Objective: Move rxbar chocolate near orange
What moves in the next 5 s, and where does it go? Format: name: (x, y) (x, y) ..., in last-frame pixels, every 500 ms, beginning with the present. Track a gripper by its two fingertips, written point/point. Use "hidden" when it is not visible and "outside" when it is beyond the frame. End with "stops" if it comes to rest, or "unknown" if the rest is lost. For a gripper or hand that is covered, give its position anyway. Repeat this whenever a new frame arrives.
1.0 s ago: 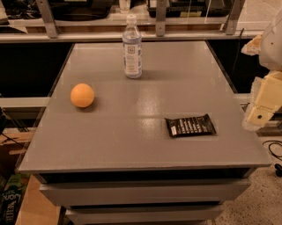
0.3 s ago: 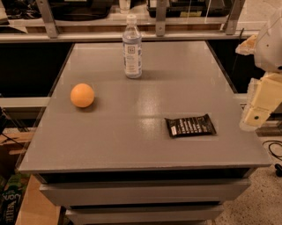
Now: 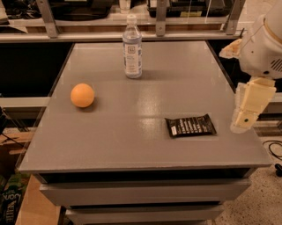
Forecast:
black chocolate rxbar: (190, 126) (190, 126) (190, 126) (190, 126) (190, 126) (190, 126) (190, 128) (190, 128) (189, 124) (191, 115) (189, 111)
robot gripper: (237, 130)/(221, 55) (220, 135)/(193, 67) (211, 140)/(181, 79) (206, 146)/(178, 90) (206, 150)/(180, 97) (206, 150)/(184, 101) (205, 143)/(189, 110) (203, 136)/(194, 116) (202, 131)/(193, 112) (204, 123)/(195, 104) (203, 119)/(193, 100)

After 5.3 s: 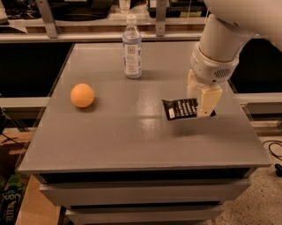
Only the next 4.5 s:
black chocolate rxbar: (188, 109) (167, 112) (141, 117) (136, 115) (129, 110) (122, 106) (116, 102) (113, 100) (108, 98) (105, 97)
robot gripper: (202, 116)/(192, 97) (181, 115)/(168, 99) (156, 116)/(141, 104) (150, 114)/(134, 101) (143, 108)/(127, 97) (137, 105)/(121, 93) (130, 101)/(114, 90) (126, 99)/(111, 89) (121, 98)/(106, 87) (118, 96)/(103, 86)

